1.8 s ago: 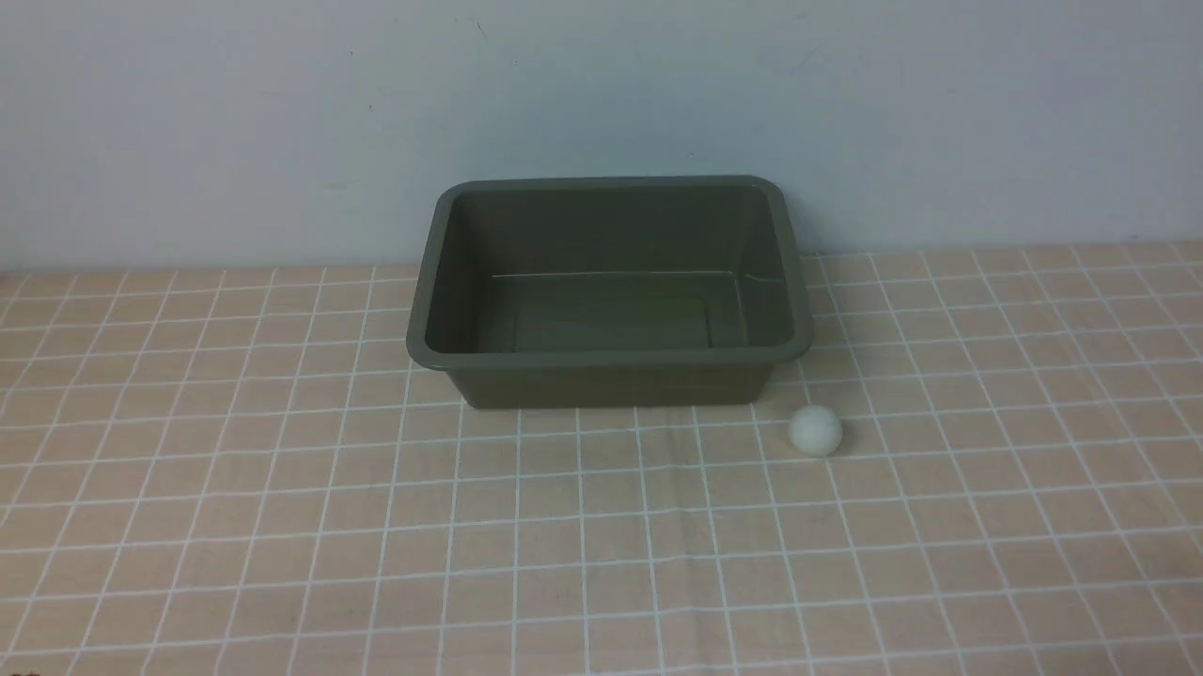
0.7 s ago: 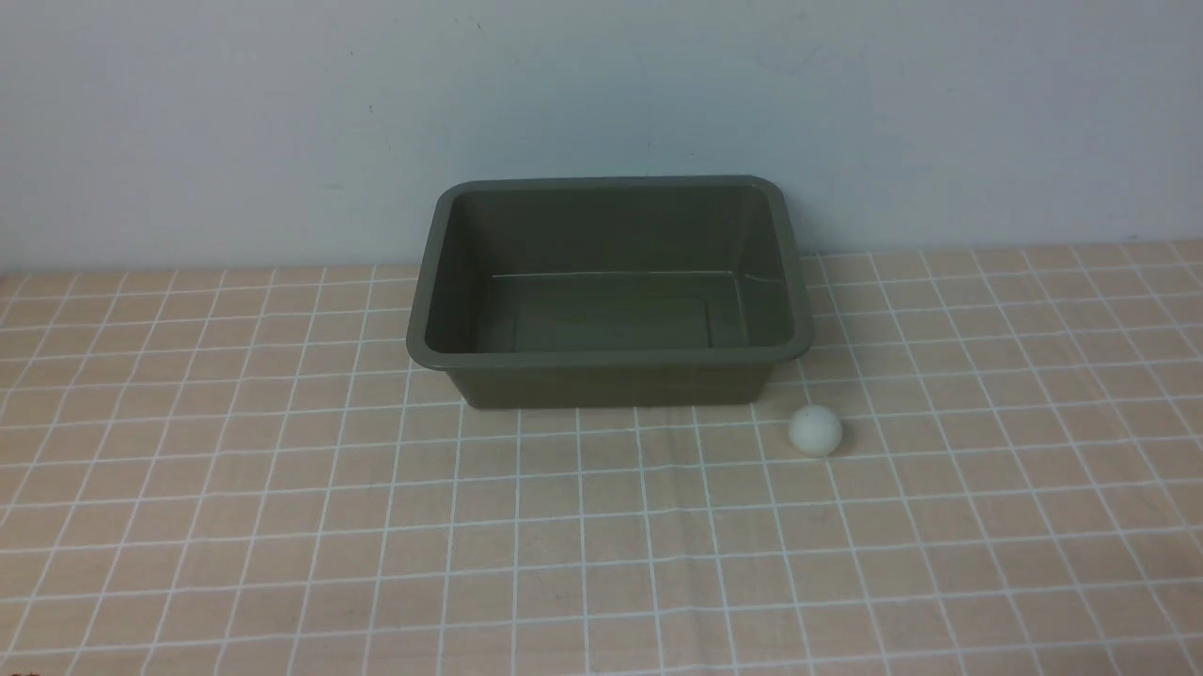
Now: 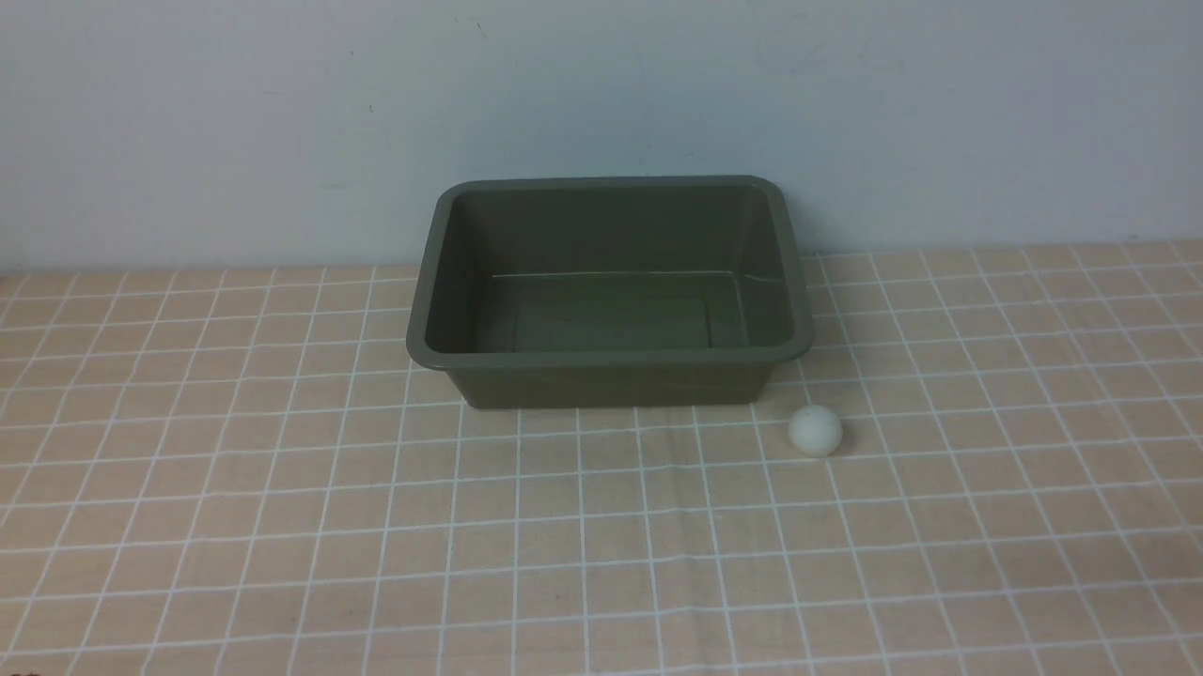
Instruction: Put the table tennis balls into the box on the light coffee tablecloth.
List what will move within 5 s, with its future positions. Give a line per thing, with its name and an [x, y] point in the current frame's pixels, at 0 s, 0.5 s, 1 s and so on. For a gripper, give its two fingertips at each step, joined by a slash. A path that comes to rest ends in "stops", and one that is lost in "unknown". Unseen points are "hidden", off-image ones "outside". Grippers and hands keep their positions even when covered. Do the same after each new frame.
robot's right gripper: outside outside outside outside outside outside outside [1043, 425]/[1100, 406] [862, 372]/[908, 351] [866, 387]/[910, 364] [819, 415]/[861, 386]

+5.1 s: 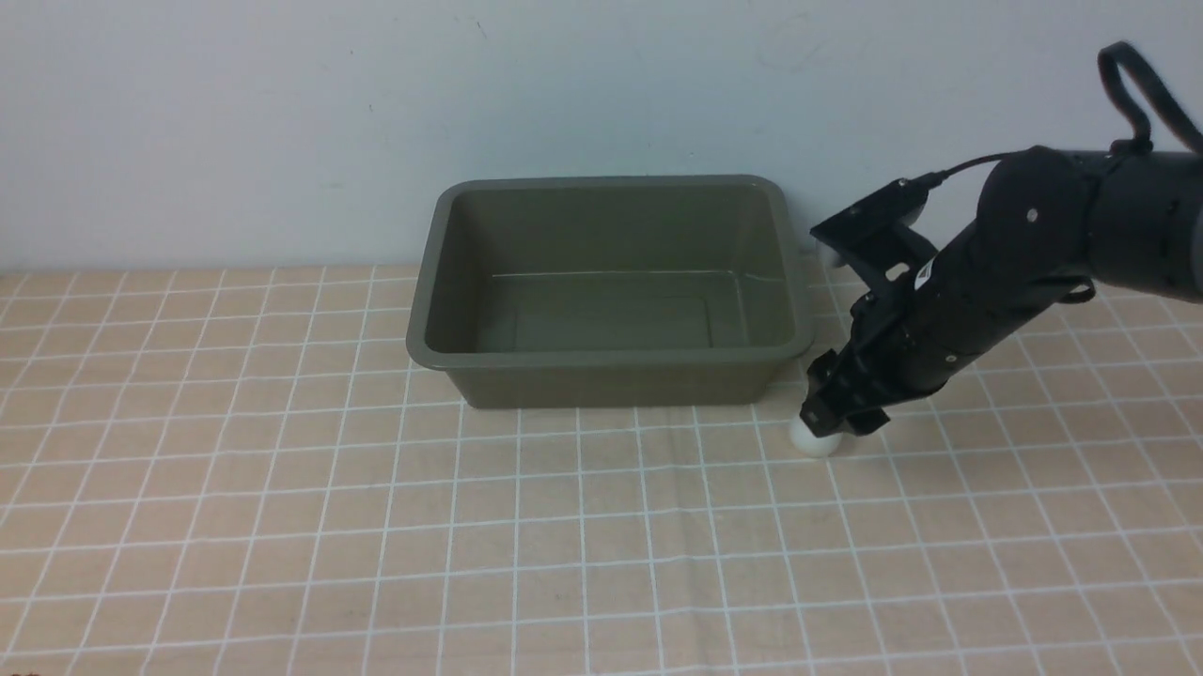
white table tennis ball: [814, 430] [814, 430] [816, 447] [818, 464] [699, 229] [665, 272] [644, 306] [629, 326] [632, 331] [640, 345] [636, 349]
robot's right gripper: [817, 421]/[860, 391] [803, 427]/[846, 397] [789, 438]/[827, 415] [798, 465]/[832, 448] [680, 220]/[717, 216] [644, 270]/[679, 258] [638, 259]/[691, 237] outside outside outside outside

